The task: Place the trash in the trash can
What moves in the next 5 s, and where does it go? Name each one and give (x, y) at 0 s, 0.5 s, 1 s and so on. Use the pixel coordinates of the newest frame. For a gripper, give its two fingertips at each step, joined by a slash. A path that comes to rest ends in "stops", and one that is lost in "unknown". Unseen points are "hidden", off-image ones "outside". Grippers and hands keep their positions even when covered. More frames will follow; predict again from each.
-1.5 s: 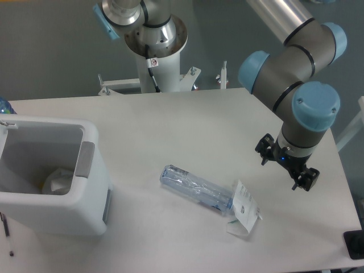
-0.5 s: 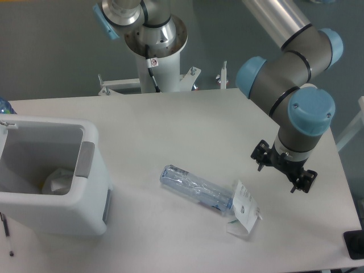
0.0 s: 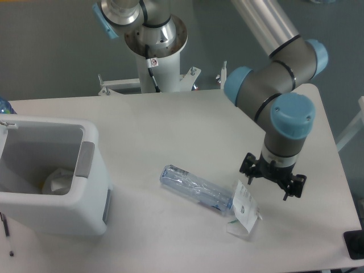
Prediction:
white paper wrapper: (245, 210) (245, 210) (245, 211) (245, 213) (246, 217) (244, 222) (241, 231) (212, 228) (159, 214) (105, 198) (62, 178)
gripper: (285, 197)/(252, 183) (267, 202)/(234, 193) (259, 205)/(227, 198) (254, 212)/(228, 208) (243, 211)/(241, 211) (247, 213)/(247, 213) (249, 224)/(249, 224) (223, 214)/(223, 214) (168, 197)/(168, 197) (112, 177)/(112, 177) (58, 155)/(58, 155)

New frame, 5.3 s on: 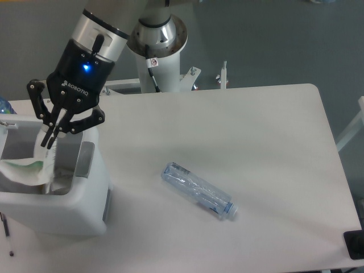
white paper wrapper: (34, 165) (63, 179) stops
gripper: (49, 146)/(41, 143) (75, 152)/(26, 132) (120, 170)/(71, 155) (168, 185)/(122, 178) (225, 193)/(189, 199) (250, 190)/(222, 204) (248, 192)/(224, 210) (241, 194)/(218, 213) (233, 195)/(211, 215) (232, 192)/(211, 213) (228, 195)/(213, 211)

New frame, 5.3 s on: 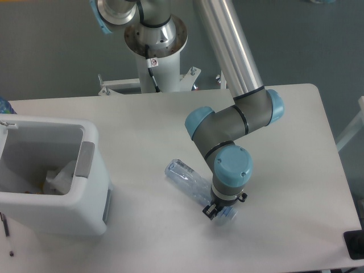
clear plastic bottle: (200, 190) (201, 191) (209, 195) (214, 199) (201, 199) (172, 192) (136, 182) (93, 177) (51, 172) (33, 167) (46, 161)
gripper: (228, 199)/(216, 213) (228, 201)/(218, 212) (237, 207)/(226, 218) (248, 214)/(235, 225) (225, 215)/(207, 221) (195, 208)/(172, 209) (151, 192)/(122, 185) (71, 184)/(39, 172) (25, 179)/outside (29, 187)/outside (45, 188)/outside

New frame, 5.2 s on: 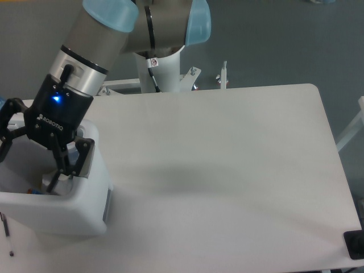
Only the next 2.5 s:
clear plastic bottle: (50, 159) (49, 168) stops
gripper: (47, 189)/outside (126, 197)/(75, 179) (226, 197)/(180, 188) (282, 193)/(239, 188) (300, 185)/(260, 178) (305, 174)/(269, 158)

